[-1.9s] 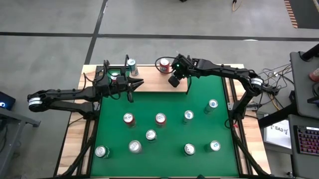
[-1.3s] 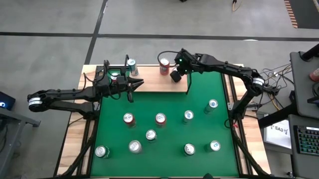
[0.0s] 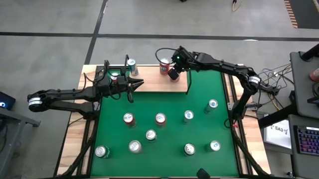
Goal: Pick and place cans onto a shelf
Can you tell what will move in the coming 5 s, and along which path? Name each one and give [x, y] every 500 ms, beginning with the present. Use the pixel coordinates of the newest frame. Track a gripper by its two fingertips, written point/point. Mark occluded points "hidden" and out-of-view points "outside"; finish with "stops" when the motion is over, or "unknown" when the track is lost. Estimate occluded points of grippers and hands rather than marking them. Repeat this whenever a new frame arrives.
robot's right gripper: [174, 67]/[174, 67] [174, 70]/[174, 70] [176, 70]/[176, 70] [176, 70]/[176, 70] [173, 69]/[173, 69] [173, 73]/[173, 73] [176, 75]/[176, 75] [169, 72]/[169, 72] [170, 70]/[170, 70] stops

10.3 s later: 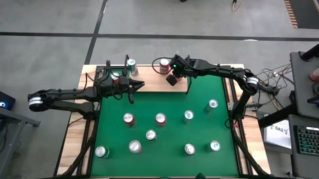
robot's right gripper: [174, 71]/[174, 71] [174, 71]/[175, 71] [175, 71]/[175, 71] [174, 71]/[174, 71] [173, 71]/[173, 71] [176, 75]/[176, 75] [180, 75]/[181, 75] [181, 72]/[181, 72] [180, 72]/[181, 72] [180, 72]/[180, 72] [178, 72]/[178, 72]

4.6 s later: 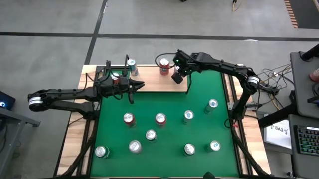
robot's left gripper: [144, 82]/[144, 83] [144, 82]/[144, 83] [144, 82]/[144, 83] [144, 82]/[144, 83] [144, 82]/[144, 83] [144, 82]/[144, 83] [144, 83]/[145, 84] [146, 89]/[146, 91] stops
robot's right gripper: [181, 71]/[181, 71] [175, 70]/[175, 70] [172, 69]/[173, 69] [174, 70]/[175, 70] [175, 70]/[175, 70] [175, 69]/[175, 69] [173, 71]/[173, 71] [172, 77]/[172, 77] [180, 64]/[180, 64] [181, 63]/[181, 63] [183, 65]/[183, 65]

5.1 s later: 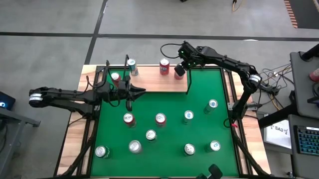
robot's left gripper: [146, 90]/[146, 91] [146, 90]/[146, 91] [146, 90]/[146, 91] [146, 90]/[146, 91] [146, 90]/[146, 91] [146, 90]/[146, 91] [146, 90]/[146, 91] [146, 90]/[146, 91] [143, 93]/[143, 94] [135, 100]/[135, 101] [128, 114]/[128, 115]
robot's right gripper: [184, 66]/[184, 66] [184, 66]/[184, 66] [184, 67]/[184, 67] [180, 63]/[180, 63] [175, 65]/[175, 65] [176, 65]/[176, 65] [176, 65]/[176, 65] [176, 65]/[176, 65] [174, 67]/[174, 66] [173, 77]/[173, 77] [170, 83]/[170, 83]

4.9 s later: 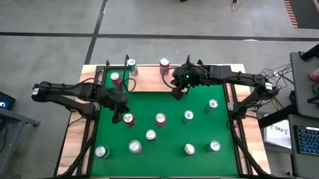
red soda can: [130, 120] [130, 120] [130, 120] [130, 120] [130, 120] [130, 120] [130, 120] [130, 119] [133, 114] [139, 100] [145, 84]
robot's left gripper: [129, 111]/[129, 112] [127, 120]/[127, 122] [128, 117]/[127, 125] [128, 111]/[128, 122] [128, 112]/[129, 123] [129, 112]/[130, 123] [130, 113]/[131, 124] [130, 114]/[131, 123] [133, 108]/[134, 118] [136, 88]/[140, 97] [141, 76]/[145, 83]
robot's right gripper: [171, 83]/[171, 83] [170, 83]/[170, 83] [169, 84]/[170, 84] [170, 84]/[170, 84] [170, 84]/[170, 84] [170, 84]/[170, 84] [170, 84]/[170, 84] [170, 84]/[170, 84] [170, 85]/[171, 84] [175, 87]/[175, 87] [176, 87]/[176, 87]

